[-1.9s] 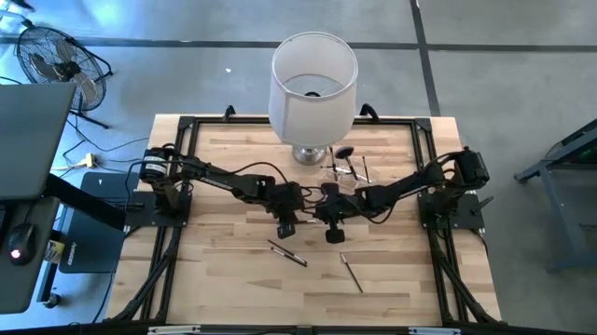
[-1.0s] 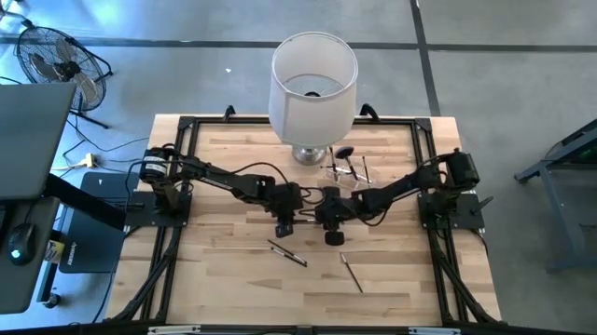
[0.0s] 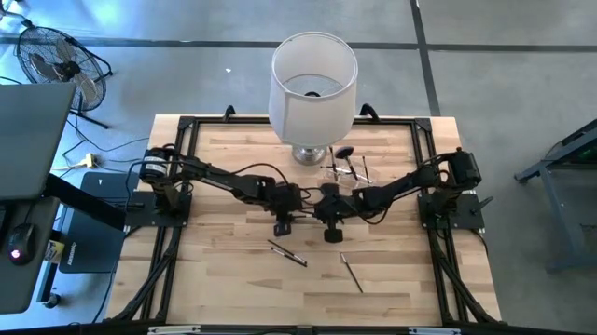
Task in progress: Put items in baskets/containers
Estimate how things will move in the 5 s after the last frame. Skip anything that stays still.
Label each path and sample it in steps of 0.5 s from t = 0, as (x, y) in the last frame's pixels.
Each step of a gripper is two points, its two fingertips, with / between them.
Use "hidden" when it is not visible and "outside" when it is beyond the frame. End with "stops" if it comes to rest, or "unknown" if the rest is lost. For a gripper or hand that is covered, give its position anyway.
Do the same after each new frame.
robot's right gripper: (314, 216)/(314, 216) (312, 215)/(312, 215) (312, 211)/(312, 211) (315, 215)/(316, 210) (309, 223)/(309, 214) (308, 217)/(308, 217) (306, 216)/(306, 215) (304, 216)/(304, 216) (322, 211)/(322, 211) (348, 207)/(348, 207) (358, 213)/(358, 213)

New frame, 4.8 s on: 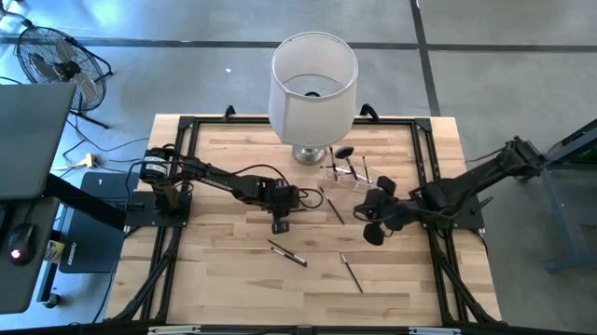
thin black makeup brush: (292, 211) hidden hidden hidden hidden hidden (283, 221) stops
robot's left gripper: (288, 211)/(288, 211) (290, 216)/(290, 216) (291, 220)/(291, 220) (291, 220)/(291, 220) (303, 216)/(303, 223) (307, 214)/(308, 225) (316, 216)/(317, 226) (316, 224)/(316, 224) (312, 221)/(312, 221) (309, 215)/(309, 215) (296, 214)/(296, 214)
robot's right gripper: (355, 209)/(355, 209) (352, 223)/(352, 223) (353, 221)/(353, 221) (353, 223)/(353, 223) (352, 228)/(352, 228) (352, 229)/(352, 229) (351, 234)/(351, 234) (349, 237)/(349, 237) (342, 229)/(342, 229) stops

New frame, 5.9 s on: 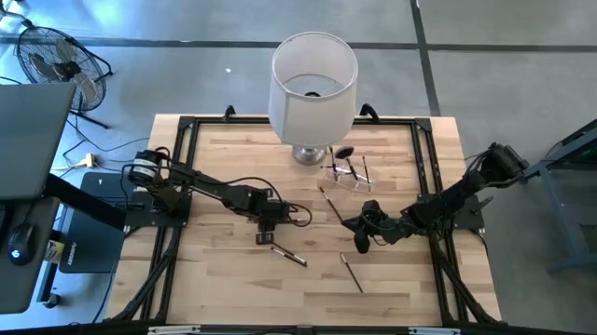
robot's right gripper: (342, 223)/(342, 223) (341, 223)/(341, 223) (319, 219)/(319, 219) (307, 222)/(307, 222) stops

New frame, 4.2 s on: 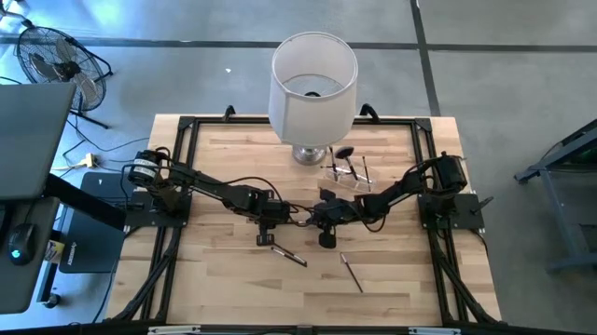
robot's left gripper: (273, 225)/(273, 225) (273, 225)/(273, 225) (273, 225)/(273, 225) (273, 225)/(273, 225) (274, 224)/(274, 225) (274, 223)/(274, 223) (274, 223)/(274, 223) (274, 223)/(274, 223) (279, 217)/(279, 219) (277, 213)/(277, 220) (274, 216)/(274, 219)

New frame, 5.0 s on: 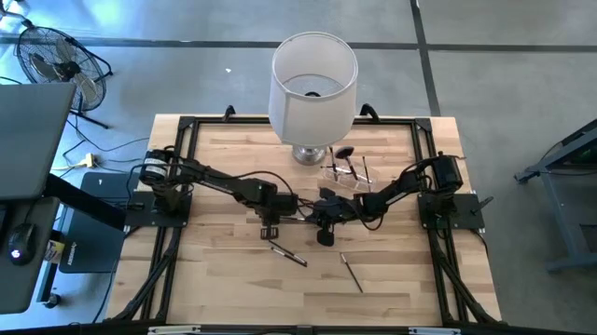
thin black makeup brush: (286, 219) (286, 217) (288, 210) (297, 197) (309, 186) (309, 189) (309, 189) (309, 186) stops
robot's left gripper: (274, 216)/(274, 219) (272, 217)/(272, 218) (280, 211)/(280, 211) (298, 202)/(298, 202) (307, 195)/(307, 196) (306, 200)/(306, 201) (306, 199)/(306, 200) (307, 197)/(307, 198) (307, 194)/(307, 195) stops
robot's right gripper: (308, 222)/(308, 222) (308, 218)/(309, 217) (336, 208)/(338, 202) (350, 200)/(351, 198) (339, 188)/(339, 187) (309, 189)/(312, 182) (307, 193)/(310, 185) (309, 190)/(312, 183) (307, 191)/(310, 183) (306, 181)/(308, 175) (307, 179)/(307, 178)

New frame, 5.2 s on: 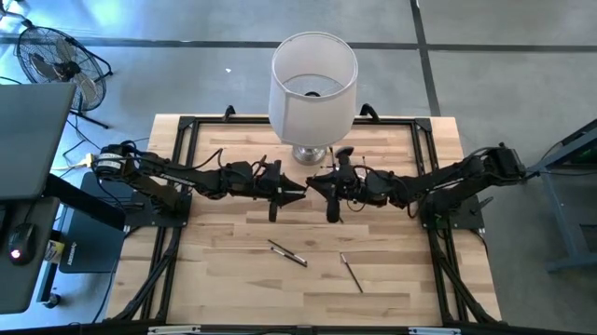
thin black makeup brush: (309, 184) (337, 181) (359, 178) (361, 179) (364, 173) stops
robot's left gripper: (307, 189)/(306, 195) (286, 167)/(288, 175) (273, 161)/(276, 169) (273, 162)/(276, 170) (273, 164)/(276, 171) (273, 165)/(275, 173) (280, 200)/(280, 201) (271, 226)/(271, 226) (266, 243)/(265, 245) (269, 245)/(267, 251) (271, 244)/(270, 250)
robot's right gripper: (307, 180)/(307, 178) (335, 171)/(336, 171) (366, 161)/(367, 160) (360, 169)/(365, 166) (364, 155)/(373, 147) (358, 180)/(360, 178) (358, 196)/(358, 195) (353, 209)/(353, 209) (338, 223)/(338, 223) stops

